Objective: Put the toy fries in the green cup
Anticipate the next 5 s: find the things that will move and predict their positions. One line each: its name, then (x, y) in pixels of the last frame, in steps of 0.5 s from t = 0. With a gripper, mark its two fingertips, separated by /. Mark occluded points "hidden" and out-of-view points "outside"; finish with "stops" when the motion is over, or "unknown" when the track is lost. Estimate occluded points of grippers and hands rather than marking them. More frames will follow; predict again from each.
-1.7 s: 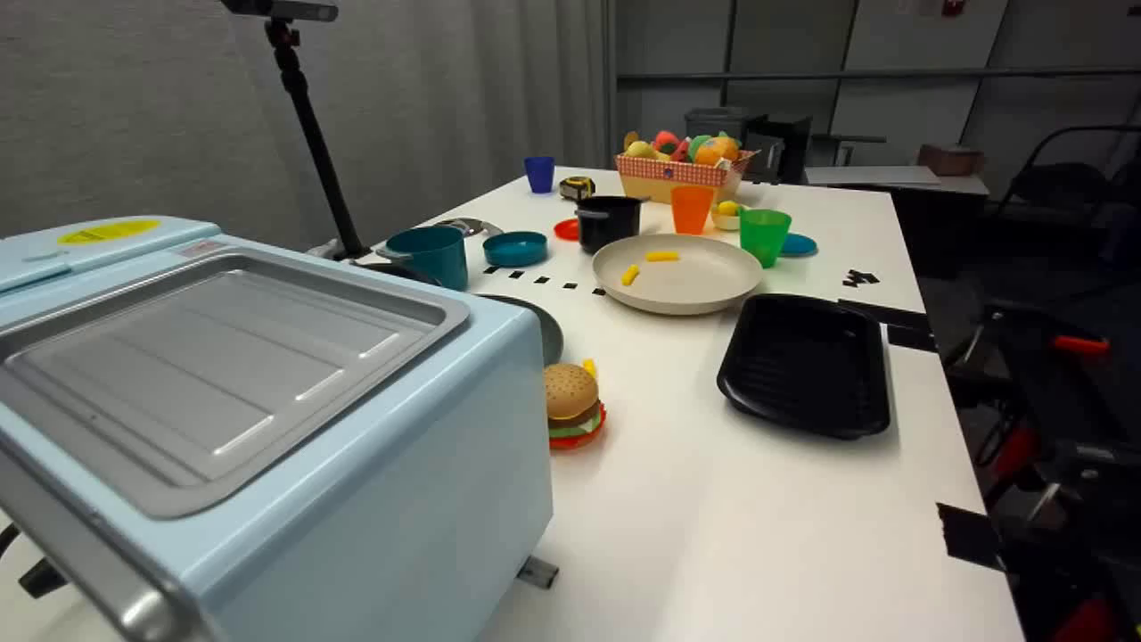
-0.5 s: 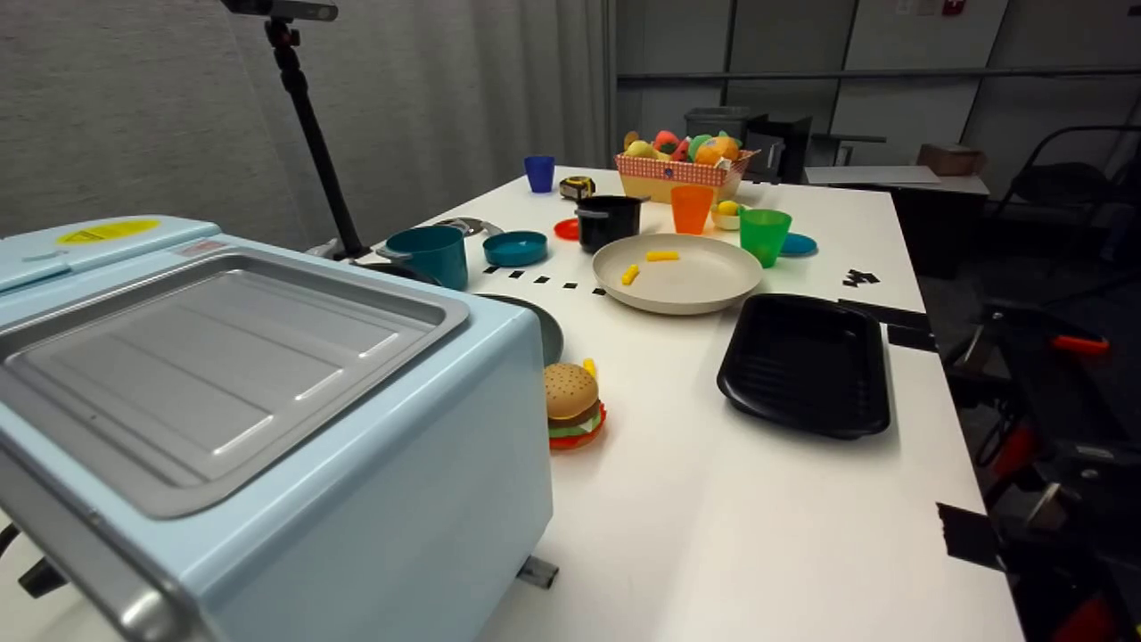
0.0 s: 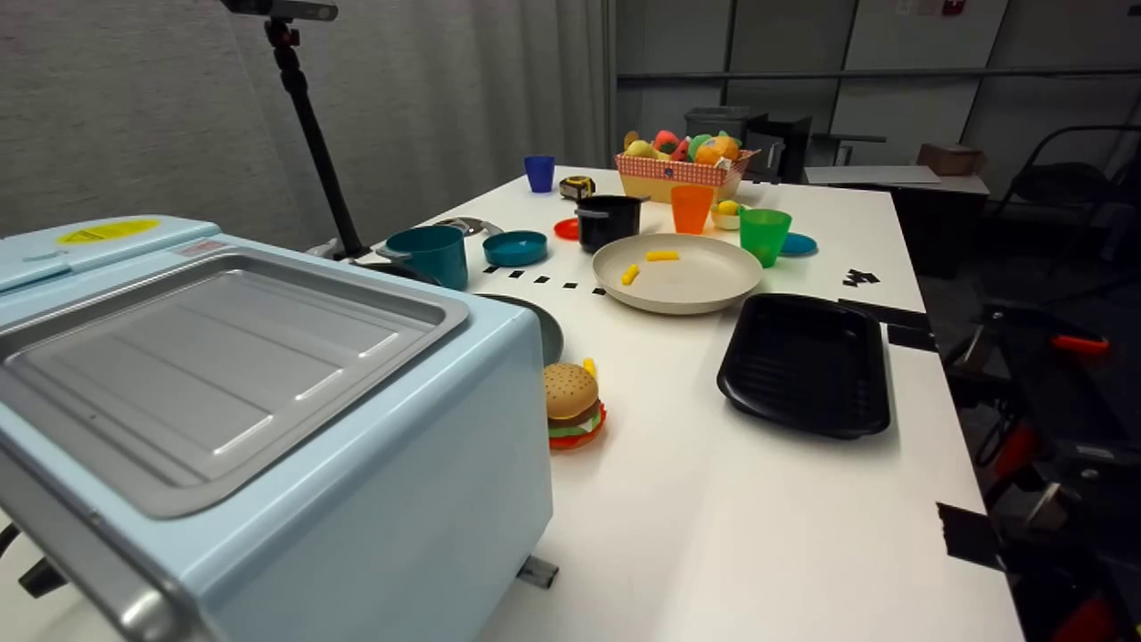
gripper: outside (839, 69)/(819, 87) (811, 99)/(783, 117) (811, 98)/(782, 116) (802, 117)/(769, 136) (751, 156)/(708, 175) (728, 169)/(683, 186) (727, 171)/(682, 188) (695, 195)/(645, 209) (670, 218)/(614, 227) (667, 229)/(612, 235)

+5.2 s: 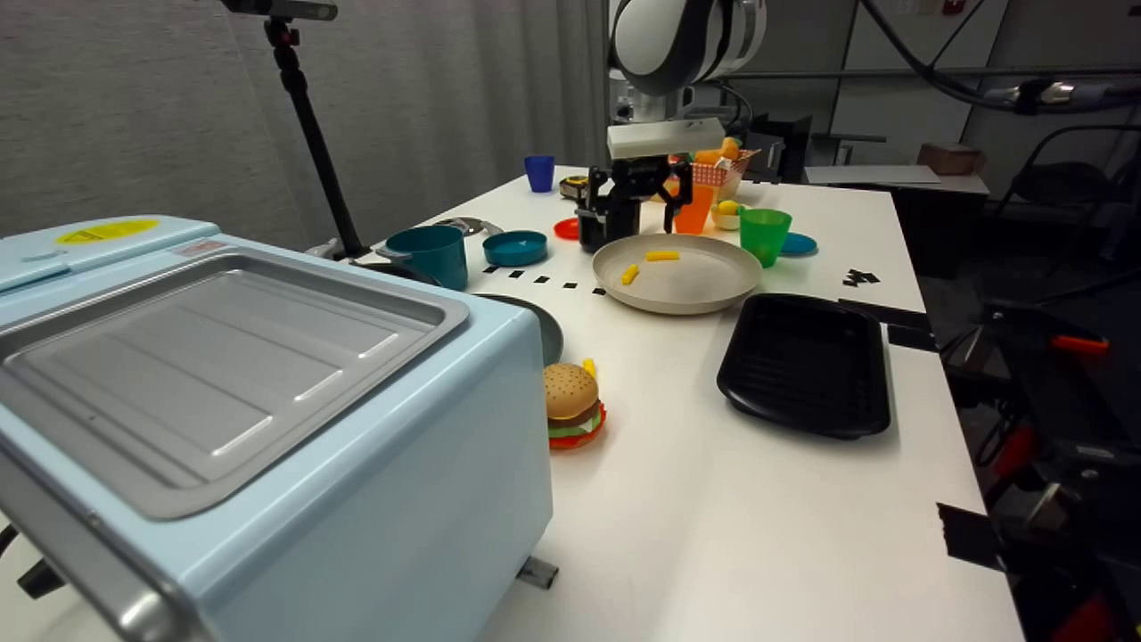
yellow toy fry: (629, 275) (629, 275) (629, 275) (629, 275) (628, 275) (627, 275) (631, 266) (645, 242) (685, 216) (713, 206) (731, 204)
gripper: (666, 231)/(610, 236) (669, 238)/(614, 245) (668, 252)/(612, 257) (663, 263)/(608, 265) (658, 277)/(611, 277) (637, 276)/(621, 276) (630, 272)/(622, 271) (649, 241)/(641, 241) (689, 216)/(681, 216) (718, 203)/(710, 203) (736, 203)/(728, 203)

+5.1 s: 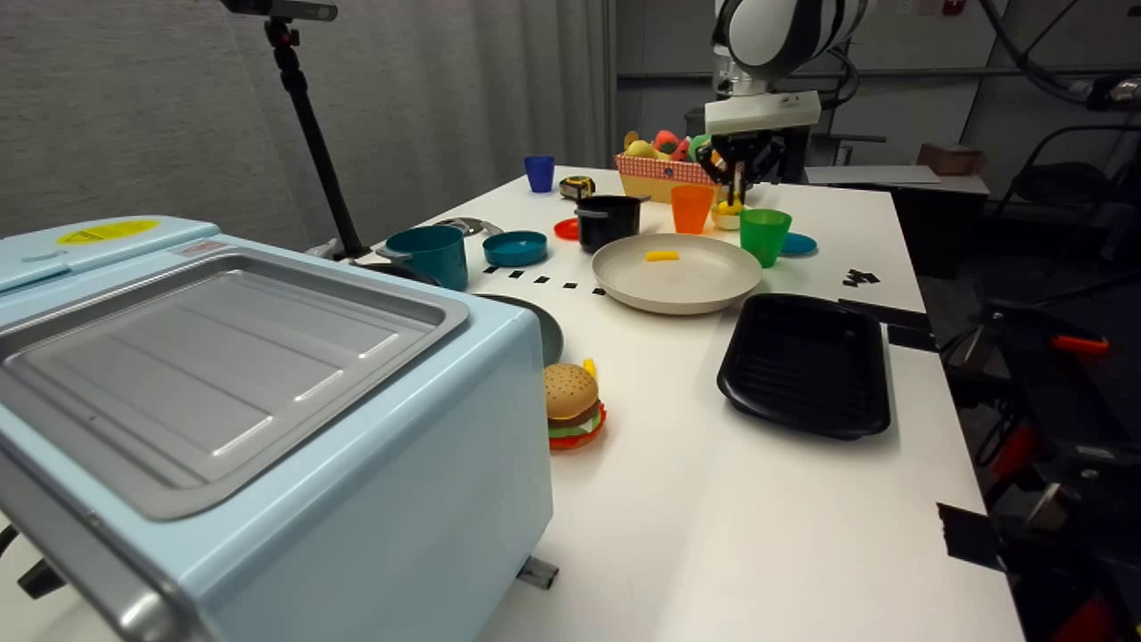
gripper: (739, 202)/(731, 202) (752, 200)/(745, 201) (762, 203)/(746, 205) (778, 197)/(731, 204) (755, 188)/(701, 197) (714, 182)/(671, 197) (705, 188)/(674, 206) (704, 189)/(673, 208) (700, 197)/(675, 219) (679, 212)/(666, 235) (674, 223)/(670, 244)

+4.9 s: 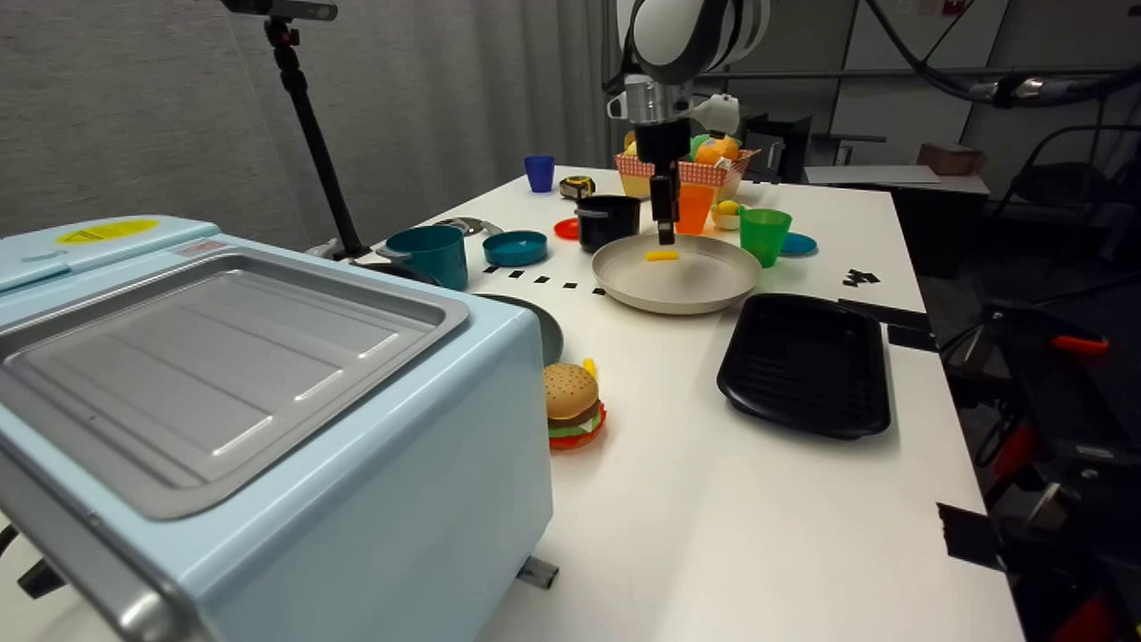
yellow toy fry: (661, 257) (661, 257) (661, 257) (661, 257) (661, 258) (661, 259) (669, 251) (688, 232) (713, 210) (738, 201) (755, 202)
gripper: (673, 221)/(669, 243) (667, 229)/(663, 250) (657, 239)/(653, 261) (658, 247)/(654, 270) (657, 256)/(654, 270) (655, 259)/(654, 263) (659, 256)/(658, 260) (680, 225)/(679, 229) (706, 207)/(704, 210) (731, 200)/(729, 204) (748, 201)/(747, 205)

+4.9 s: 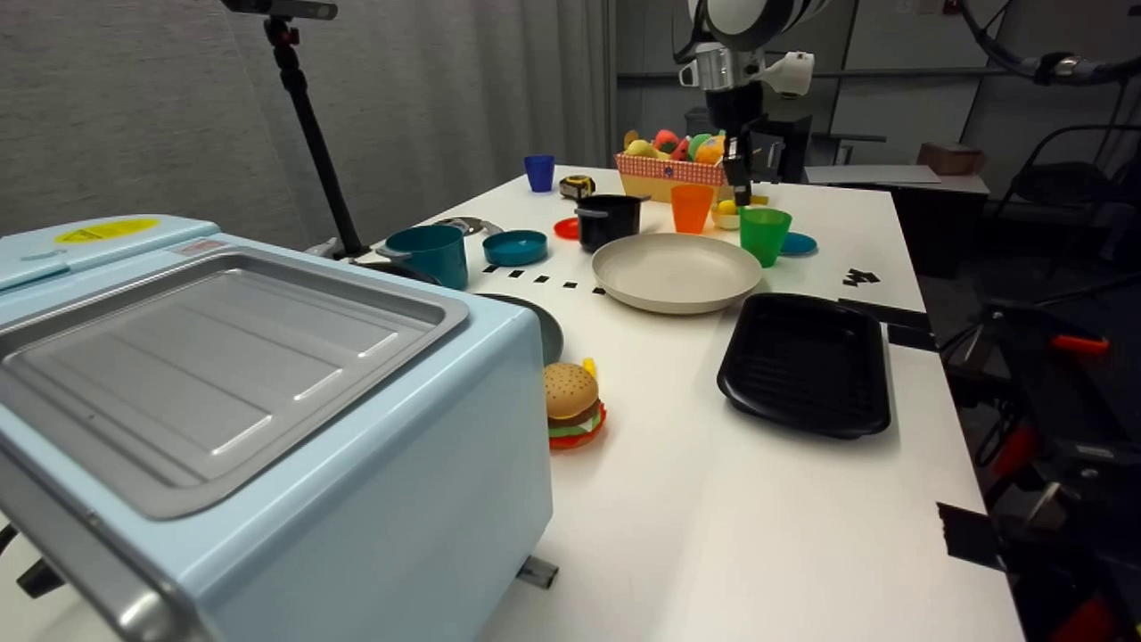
gripper: (745, 200)/(744, 204) (756, 206)/(755, 210) (759, 203)/(757, 216) (757, 192)/(754, 215) (721, 185)/(717, 209) (676, 201)/(675, 228) (652, 230)/(657, 261) (651, 234)/(658, 264) (652, 236)/(659, 267) (649, 277)/(659, 312) (647, 315)/(638, 352)

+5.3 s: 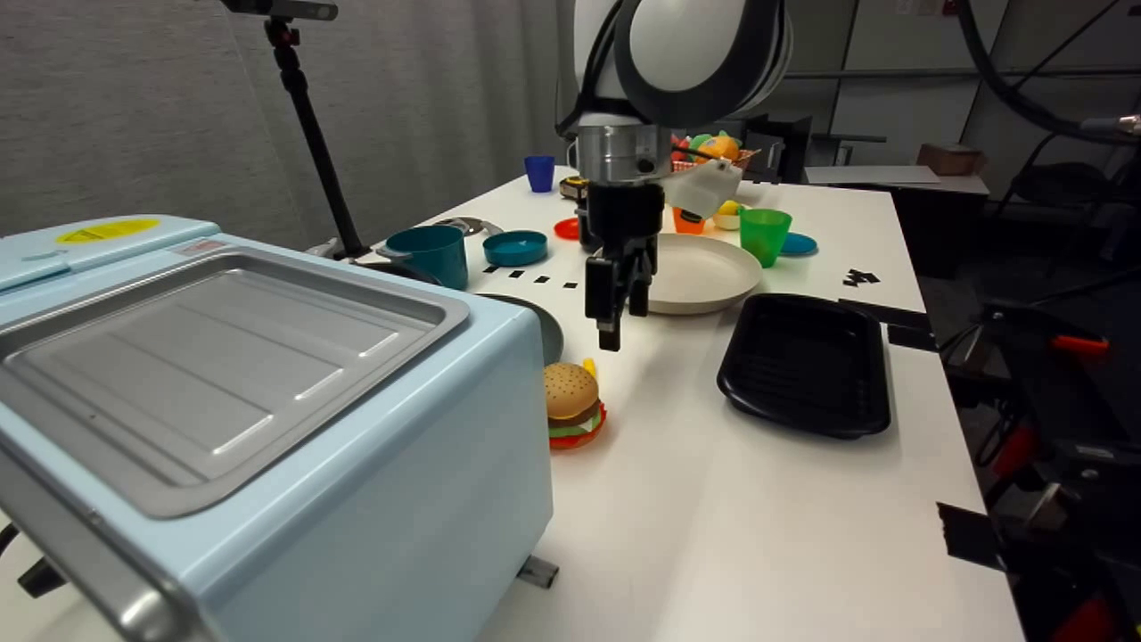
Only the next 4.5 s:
yellow toy fry: (588, 373) (588, 373) (588, 373) hidden hidden hidden (621, 353) stops
gripper: (637, 316)/(612, 348) (628, 328)/(590, 358) (630, 342)/(586, 371) (637, 344)/(591, 373) (634, 346)/(588, 377) (655, 334)/(612, 366) (663, 322)/(623, 355) (660, 313)/(619, 346) (659, 323)/(610, 352) (653, 328)/(596, 350)

